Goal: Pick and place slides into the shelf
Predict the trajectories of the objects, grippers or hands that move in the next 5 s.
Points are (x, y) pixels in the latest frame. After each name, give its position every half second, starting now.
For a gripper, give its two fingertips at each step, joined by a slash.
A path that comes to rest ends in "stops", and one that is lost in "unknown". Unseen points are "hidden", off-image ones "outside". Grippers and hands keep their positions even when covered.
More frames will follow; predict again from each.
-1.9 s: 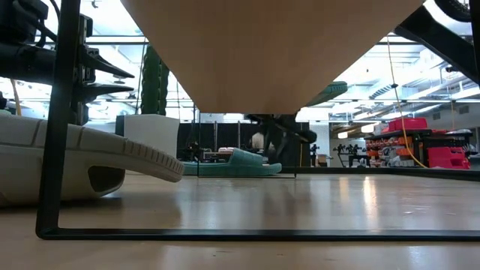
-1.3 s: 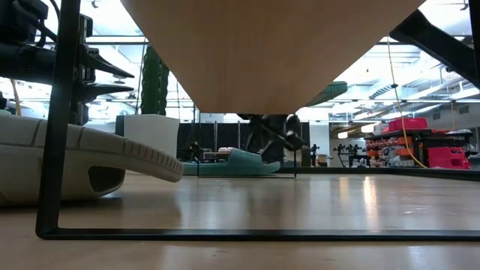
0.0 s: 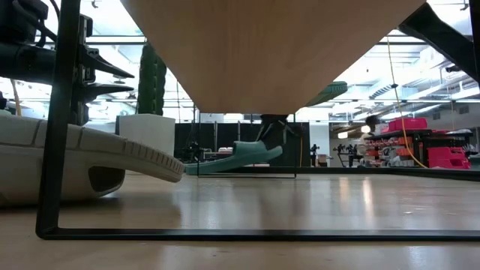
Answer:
teal slide sandal: (234, 158) (252, 134) (269, 111) hidden hidden hidden hidden hidden hidden hidden hidden
robot's left gripper: (132, 88)/(133, 77) (132, 88)/(133, 78) (132, 88)/(133, 78) (132, 88)/(133, 78) (134, 71)/(134, 61) (138, 19)/(136, 9) outside outside (161, 1)/outside stops
robot's right gripper: (256, 135)/(257, 135) (274, 112)/(274, 112) (283, 79)/(283, 79) (286, 41)/(286, 41) outside outside outside outside outside outside outside

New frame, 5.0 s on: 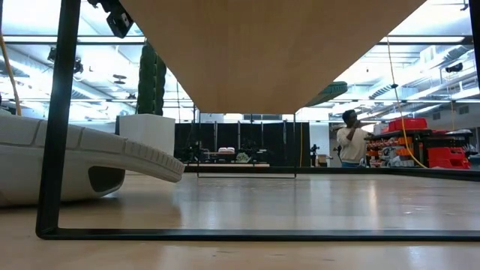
robot's right gripper: outside outside outside (313, 7)/(313, 7) (308, 15)/(308, 15) (312, 19)/(312, 19) (321, 28)/(321, 28) (323, 29)/(323, 29) (325, 30)/(325, 30) (324, 31)/(324, 31) (318, 38)/(318, 38)

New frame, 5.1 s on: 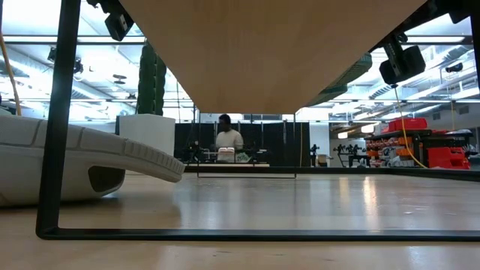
robot's left gripper: (159, 3)/outside (159, 3)/outside (159, 4)/outside (159, 4)/outside (159, 4)/outside (159, 3)/outside (159, 4)/(158, 0) (161, 9)/(160, 4) (161, 12)/(160, 7) stops
robot's right gripper: (318, 38)/(318, 38) (320, 47)/(320, 47) (319, 49)/(319, 49) (319, 50)/(319, 50) (317, 51)/(321, 56) (317, 46)/(323, 56) (323, 37)/(330, 47) outside outside (316, 15)/(316, 15) (310, 39)/(310, 39)

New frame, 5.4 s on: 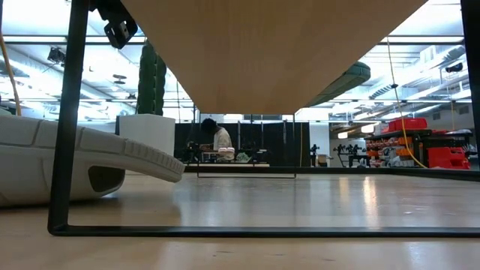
robot's left gripper: (159, 13)/(158, 7) (160, 13)/(158, 7) (159, 12)/(158, 7) (128, 17)/(126, 8) (59, 16)/(55, 4) outside outside outside (17, 23)/(0, 3) outside outside
robot's right gripper: (304, 43)/(304, 43) (297, 47)/(297, 47) (294, 38)/(295, 40) outside outside outside outside outside outside outside outside

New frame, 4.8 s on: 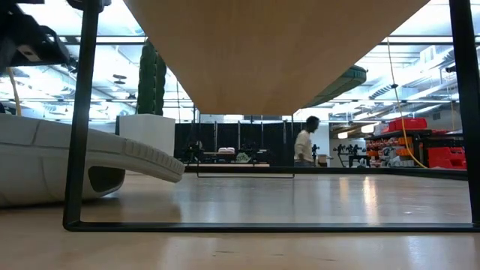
white slide sandal: (67, 159) (69, 160) (77, 152) (74, 148) (71, 145) (67, 143) (65, 142) (65, 141) (65, 142) (65, 101) hidden
robot's left gripper: outside (23, 107)/(21, 107) (46, 118)/(45, 118) (50, 116)/(46, 118) (56, 112)/(43, 120) (53, 106)/(42, 119) (46, 102)/(39, 109) (48, 108)/(42, 116) (32, 118)/(28, 122) (33, 87)/(32, 87) outside

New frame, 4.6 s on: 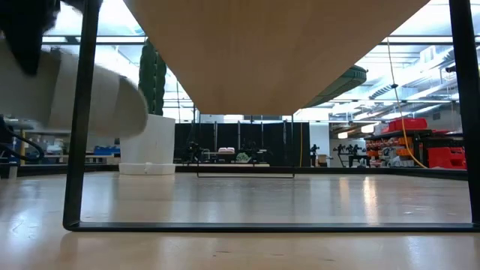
robot's left gripper: (34, 71)/(35, 71) outside outside outside outside outside outside outside outside outside outside

